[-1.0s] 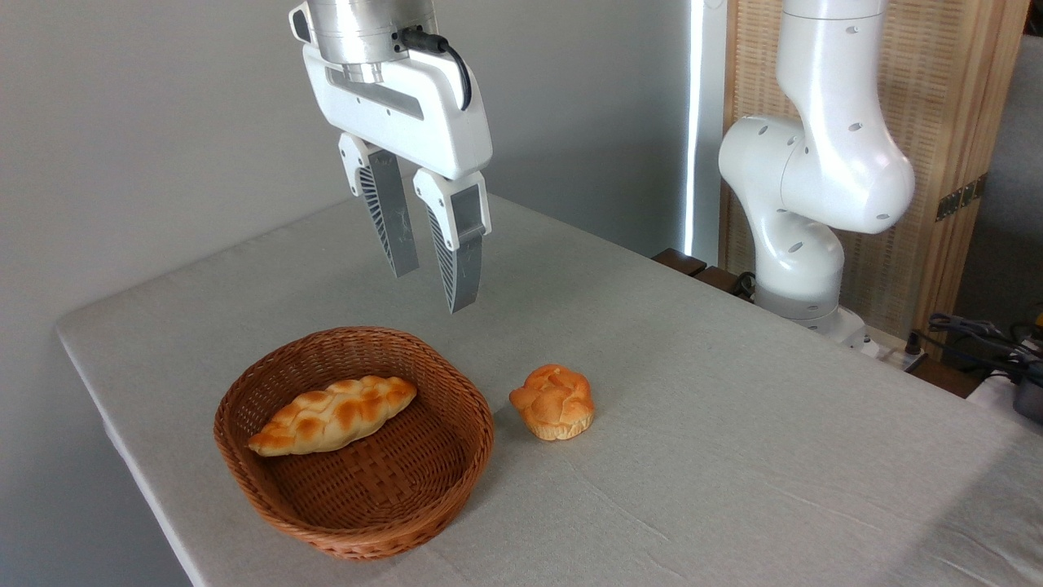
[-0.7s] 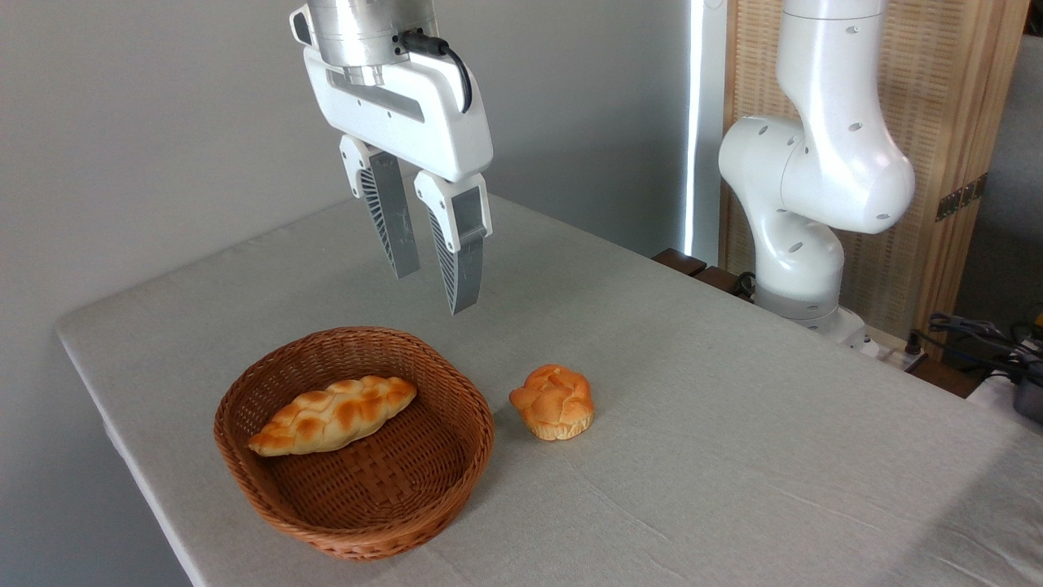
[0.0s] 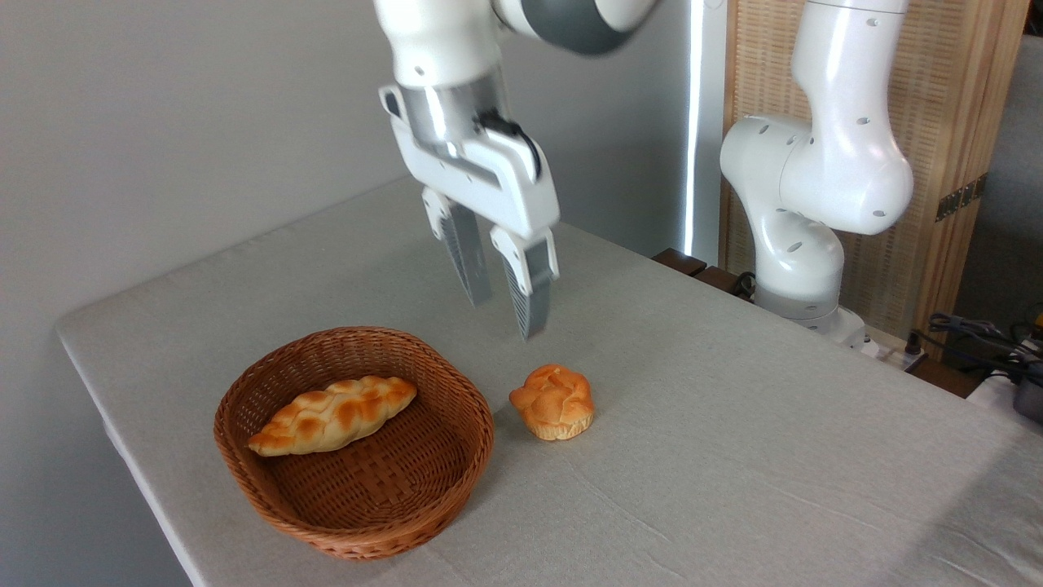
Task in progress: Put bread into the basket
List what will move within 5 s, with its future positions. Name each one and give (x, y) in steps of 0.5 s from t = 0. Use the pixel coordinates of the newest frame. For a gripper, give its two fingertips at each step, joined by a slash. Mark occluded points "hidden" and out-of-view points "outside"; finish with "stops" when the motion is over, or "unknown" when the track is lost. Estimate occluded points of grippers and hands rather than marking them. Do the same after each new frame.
round orange muffin-shaped bread: (552, 403) (552, 403) (557, 403) (556, 403) (552, 398) (440, 357) (402, 424) (392, 451) stops
white robot gripper with grey fingers: (479, 303)/(531, 338) (520, 370)/(567, 408) (539, 383)/(582, 414) (543, 386)/(577, 414) (548, 380)/(569, 396) (440, 338)/(460, 355) (409, 404)/(419, 427) (400, 396)/(420, 438) (412, 330)/(453, 371) (412, 305)/(461, 344) (409, 291)/(462, 328)

